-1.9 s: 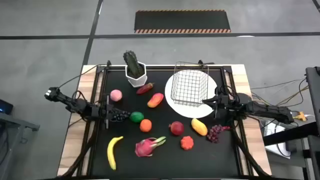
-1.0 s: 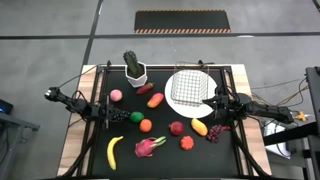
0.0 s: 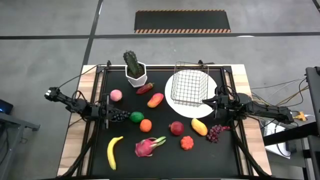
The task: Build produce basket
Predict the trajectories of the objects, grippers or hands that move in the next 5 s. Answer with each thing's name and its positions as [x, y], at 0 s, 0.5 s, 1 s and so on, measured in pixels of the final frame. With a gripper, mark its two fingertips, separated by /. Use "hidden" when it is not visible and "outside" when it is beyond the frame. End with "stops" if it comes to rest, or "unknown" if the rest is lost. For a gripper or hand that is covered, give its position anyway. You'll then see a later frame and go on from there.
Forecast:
left gripper: [122, 111]/[122, 113] [122, 111]/[122, 113] [122, 111]/[122, 113] [122, 111]/[122, 113] [119, 110]/[119, 111] [107, 106]/[107, 107] [102, 104]/[102, 106] [103, 105]/[103, 106] stops
right gripper: [202, 100]/[202, 102] [202, 100]/[202, 102] [202, 100]/[202, 102] [202, 100]/[202, 102] [203, 94]/[203, 96] [204, 93]/[204, 95] [211, 91]/[211, 92] [208, 91]/[208, 93] [195, 105]/[195, 106] [182, 117]/[182, 119] [176, 121]/[178, 125]

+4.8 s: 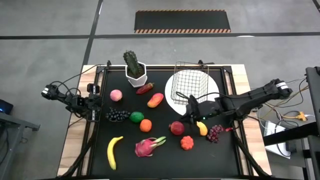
dark red pomegranate: [177, 129] [177, 129] [177, 129] hidden [177, 129] [177, 129] [170, 116] [160, 94] [182, 81] [186, 80] [185, 78]
right gripper: [177, 120]/[178, 122] [173, 123]/[178, 129] [170, 125]/[177, 136] [169, 125]/[176, 136] [171, 124]/[176, 135] [172, 123]/[176, 134] [169, 111]/[168, 121] [163, 89]/[155, 98] [185, 76]/[176, 83] [189, 75]/[180, 83] [188, 74]/[179, 81]

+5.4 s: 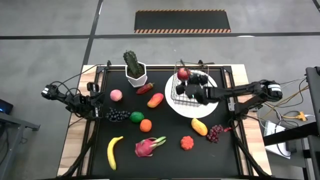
left gripper: [108, 104]/[108, 105] [108, 104]/[108, 105] [108, 104]/[108, 105] [108, 104]/[108, 106] [110, 104]/[110, 106] [115, 104]/[115, 107] [125, 105]/[124, 114] [136, 105]/[135, 117] [142, 102]/[140, 117] [144, 102]/[142, 119] [143, 107]/[140, 122]
right gripper: [187, 71]/[178, 76] [189, 73]/[179, 78] [191, 75]/[180, 80] [192, 76]/[181, 82] [191, 76]/[179, 83] [188, 90]/[181, 101] [188, 105]/[186, 111] [186, 104]/[186, 108] [188, 90]/[186, 95] [188, 88]/[186, 92] [189, 96]/[188, 99]

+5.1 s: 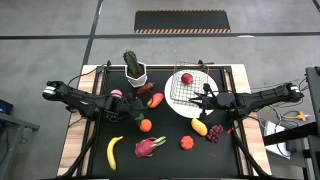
green lime: [137, 117] [137, 117] [137, 117] [142, 109] [148, 101] [157, 102] [162, 102] [163, 101] [166, 98] [175, 93] [181, 89]
left gripper: [143, 108]/[140, 123] [140, 111]/[138, 124] [139, 112]/[138, 123] [144, 104]/[144, 115] [149, 96]/[150, 107] [157, 97]/[158, 107] [162, 97]/[164, 107] [160, 95]/[163, 107] [156, 94]/[161, 107] [152, 92]/[158, 106] [146, 88]/[153, 101]
right gripper: [189, 98]/[189, 100] [189, 99]/[189, 100] [189, 99]/[189, 100] [188, 100]/[188, 102] [187, 102]/[187, 103] [178, 99]/[178, 107] [169, 96]/[168, 108] [165, 94]/[163, 106] [167, 92]/[165, 103] [176, 87]/[172, 97] [187, 83]/[181, 91]

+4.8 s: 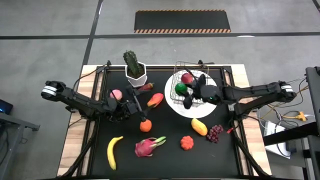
green lime: [181, 89] hidden [191, 90] [188, 92] [186, 93] stops
left gripper: [150, 91]/[157, 104] [140, 84]/[149, 97] [139, 84]/[147, 97] [138, 84]/[147, 97] [144, 91]/[150, 105] [153, 102]/[154, 117] [163, 107]/[163, 121] [162, 102]/[165, 115] [160, 100]/[166, 111] [159, 99]/[166, 109] [152, 97]/[160, 106]
right gripper: [182, 84]/[178, 93] [193, 82]/[186, 89] [193, 84]/[187, 92] [193, 84]/[185, 94] [188, 89]/[181, 99] [180, 96]/[177, 106] [180, 100]/[179, 110] [182, 100]/[181, 111] stops

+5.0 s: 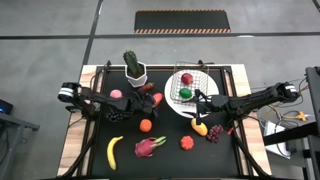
red-orange mango: [155, 100] [155, 100] [158, 103] [161, 107] [165, 109] [170, 111] [178, 99] [186, 87] [194, 76] hidden hidden
left gripper: [152, 97]/[160, 106] [153, 96]/[158, 104] [155, 100]/[160, 108] [157, 103]/[162, 113] [161, 105]/[165, 116] [166, 107]/[169, 118] [160, 103]/[164, 114] [154, 99]/[160, 111] [149, 94]/[155, 108] stops
right gripper: [182, 102]/[182, 112] [182, 102]/[182, 112] [181, 100]/[180, 112] [180, 99]/[179, 112] [176, 100]/[176, 114] [169, 101]/[170, 116] [178, 91]/[176, 103] [187, 81]/[182, 91] [196, 71]/[187, 78] [197, 74]/[188, 80] [198, 76]/[189, 82]

